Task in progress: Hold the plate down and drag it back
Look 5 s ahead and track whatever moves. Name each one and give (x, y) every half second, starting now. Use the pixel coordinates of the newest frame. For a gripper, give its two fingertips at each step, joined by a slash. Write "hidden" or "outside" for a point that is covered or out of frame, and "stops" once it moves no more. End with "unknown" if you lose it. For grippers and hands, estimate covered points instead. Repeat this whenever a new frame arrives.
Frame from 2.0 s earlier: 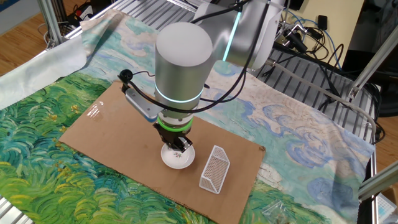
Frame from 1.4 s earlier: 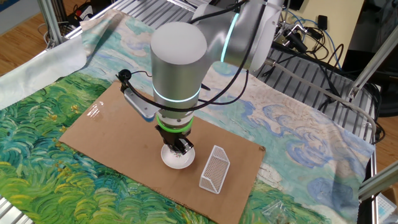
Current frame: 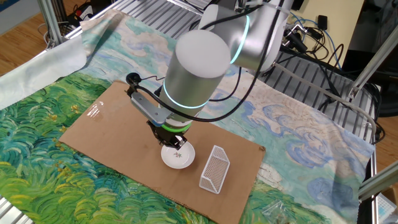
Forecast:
gripper: (162, 141)/(162, 141) (167, 139)/(167, 139) (173, 145)/(173, 145) (176, 148)/(176, 148) (176, 149)/(176, 149) (179, 150)/(176, 148) (183, 154)/(175, 145) (183, 154)/(175, 144) (185, 156)/(173, 142) stops

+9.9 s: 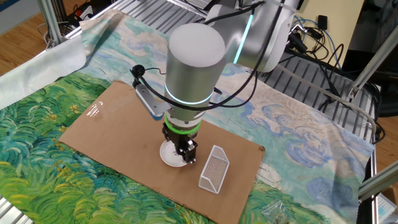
small white floral plate: (177, 152) (177, 152) (177, 152) (176, 152) (174, 150) (171, 147) (169, 146) (169, 146) (167, 145) stops
gripper: (186, 158)/(171, 139) (184, 157)/(172, 144) (177, 154)/(173, 148) (174, 152)/(170, 148) (170, 151)/(166, 147) (166, 149)/(162, 145) (163, 147)/(159, 143) (162, 146)/(158, 142) (161, 145)/(157, 141) (157, 144)/(153, 140) (155, 142)/(151, 138)

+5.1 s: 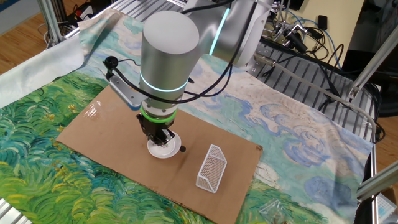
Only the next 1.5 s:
gripper: (155, 142)/(151, 138) (154, 141)/(149, 137) (151, 140)/(147, 136) (151, 135)/(148, 132)

